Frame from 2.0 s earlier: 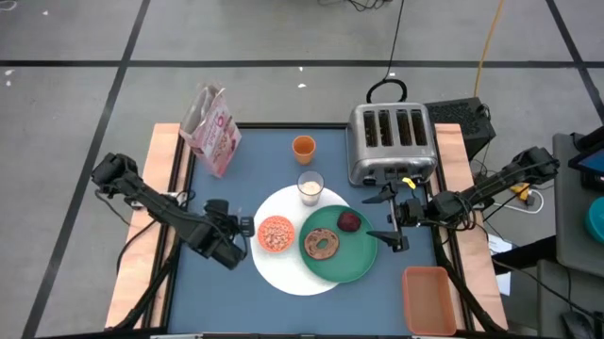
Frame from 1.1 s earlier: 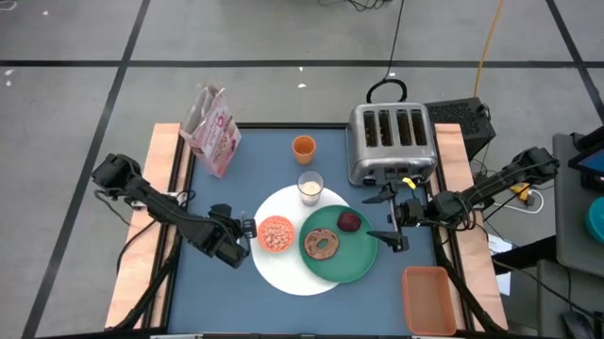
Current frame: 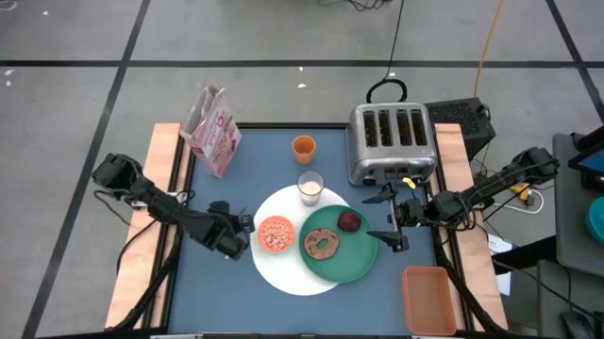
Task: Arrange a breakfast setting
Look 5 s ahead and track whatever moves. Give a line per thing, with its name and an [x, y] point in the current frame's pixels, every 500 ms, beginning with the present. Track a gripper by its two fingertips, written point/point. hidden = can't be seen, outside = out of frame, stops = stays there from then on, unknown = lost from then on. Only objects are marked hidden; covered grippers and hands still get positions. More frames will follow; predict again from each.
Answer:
robot's left gripper: [237, 220]/[238, 220] [237, 225]/[240, 224] [232, 224]/[240, 222] [234, 224]/[243, 225] [261, 210]/[268, 217] [251, 175]/[257, 185] [234, 169]/[239, 178] [228, 170]/[232, 179] [232, 181]/[234, 189] [235, 185]/[236, 190] [236, 187]/[236, 187]
robot's right gripper: [368, 230]/[363, 202] [368, 230]/[363, 202] [367, 230]/[363, 202] [367, 230]/[363, 202] [367, 230]/[363, 202] [367, 230]/[363, 202] [367, 230]/[363, 202] [368, 229]/[363, 201] [369, 228]/[364, 200] [368, 226]/[364, 198] [381, 218]/[374, 191]

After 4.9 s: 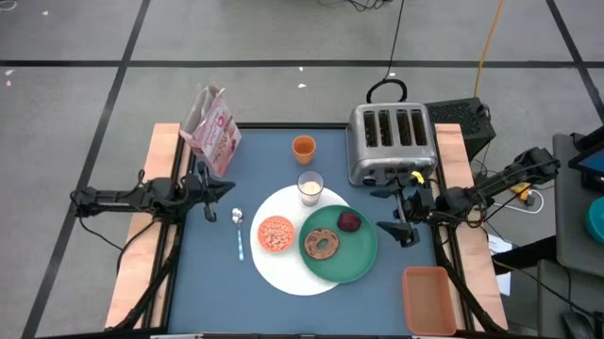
robot's right gripper: [377, 221]/[370, 194] [373, 215]/[372, 188] [377, 209]/[377, 186] stops

